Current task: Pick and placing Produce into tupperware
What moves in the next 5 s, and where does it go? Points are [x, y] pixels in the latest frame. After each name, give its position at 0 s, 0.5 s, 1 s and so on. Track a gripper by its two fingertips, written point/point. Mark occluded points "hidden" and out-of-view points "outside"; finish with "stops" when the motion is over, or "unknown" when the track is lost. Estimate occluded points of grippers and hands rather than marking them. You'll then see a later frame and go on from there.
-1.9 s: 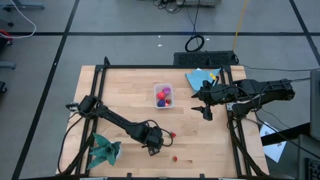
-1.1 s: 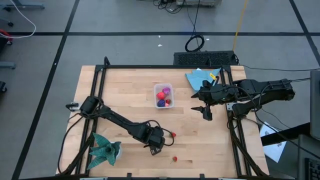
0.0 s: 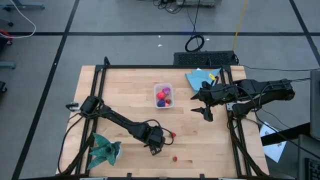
robot's left gripper: [152, 137]/[156, 144] [151, 137]/[155, 144] [153, 138]/[156, 144] [154, 140]/[156, 143] [154, 137]/[156, 141] [155, 108]/[157, 112] [160, 85]/[162, 88] [158, 89]/[160, 93] [162, 90]/[164, 93] stops

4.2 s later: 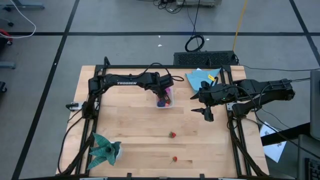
robot's left gripper: [162, 90]/[164, 93] [161, 91]/[163, 94] [160, 89]/[164, 95] [161, 86]/[165, 92] [152, 73]/[157, 79] [144, 79]/[149, 88] [142, 83]/[147, 92] stops
robot's right gripper: [191, 110]/[190, 99] [191, 110]/[191, 99] [191, 110]/[191, 99] [191, 110]/[191, 100] [194, 125]/[191, 114] [187, 150]/[182, 140] [178, 140]/[174, 131] [176, 137]/[173, 128] [175, 138]/[172, 129] stops

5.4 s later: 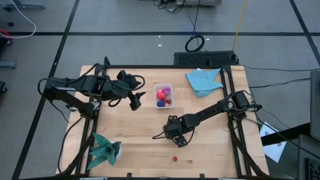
robot's right gripper: [174, 139]/[172, 130] [174, 138]/[171, 131] [173, 137]/[172, 132] [173, 136]/[171, 132] [164, 124]/[162, 119] [160, 103]/[160, 99] [166, 104]/[165, 100] [168, 106]/[168, 102] [166, 105]/[165, 100] [165, 102]/[164, 95] [175, 140]/[172, 132]

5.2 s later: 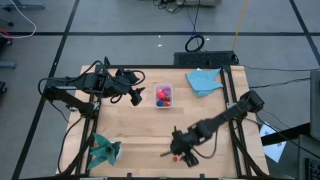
robot's left gripper: [140, 80]/[145, 88] [140, 82]/[146, 90] [140, 82]/[146, 90] [140, 82]/[145, 91] [140, 86]/[146, 94] [141, 86]/[146, 95] [141, 86]/[146, 95] [141, 86]/[145, 95] [140, 83]/[145, 92] [128, 69]/[135, 76] [125, 64]/[131, 72]
robot's right gripper: [180, 159]/[176, 151] [176, 165]/[173, 157] [177, 164]/[174, 156] [176, 162]/[173, 155] [176, 162]/[173, 155] [175, 160]/[173, 155] [174, 159]/[173, 156] [174, 158]/[172, 155] [169, 143]/[168, 140] [165, 122]/[164, 119] [160, 93]/[160, 90]

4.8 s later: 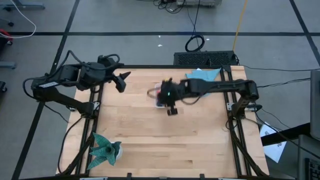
robot's left gripper: [125, 64]/[131, 72] [125, 64]/[131, 72] [123, 65]/[130, 73] [123, 65]/[130, 73] [123, 65]/[130, 73] [123, 66]/[129, 74] [123, 66]/[129, 74] [128, 84]/[130, 93] [114, 99]/[113, 111] [107, 101]/[109, 111] [127, 116]/[126, 127]
robot's right gripper: [161, 103]/[161, 100] [161, 93]/[161, 90] [161, 99]/[160, 95] [162, 99]/[162, 96] [161, 99]/[161, 95] [161, 99]/[161, 93] [166, 100]/[165, 93] [185, 106]/[184, 97] [200, 108]/[198, 100] [201, 110]/[199, 102] [188, 114]/[186, 106]

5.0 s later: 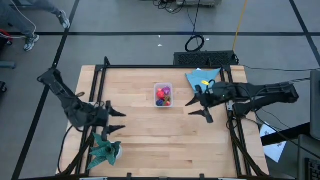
robot's left gripper: [127, 116]/[126, 127] [126, 106]/[125, 115] [129, 102]/[128, 111] [120, 99]/[120, 107] [122, 101]/[122, 109] [122, 99]/[121, 108] stops
robot's right gripper: [188, 114]/[186, 106] [197, 106]/[195, 99] [198, 107]/[196, 100] [203, 103]/[202, 96] [201, 102]/[200, 95] [206, 114]/[202, 108] [200, 112]/[197, 105] [198, 113]/[196, 107] [198, 113]/[196, 107] [199, 114]/[197, 108] [201, 114]/[199, 107]

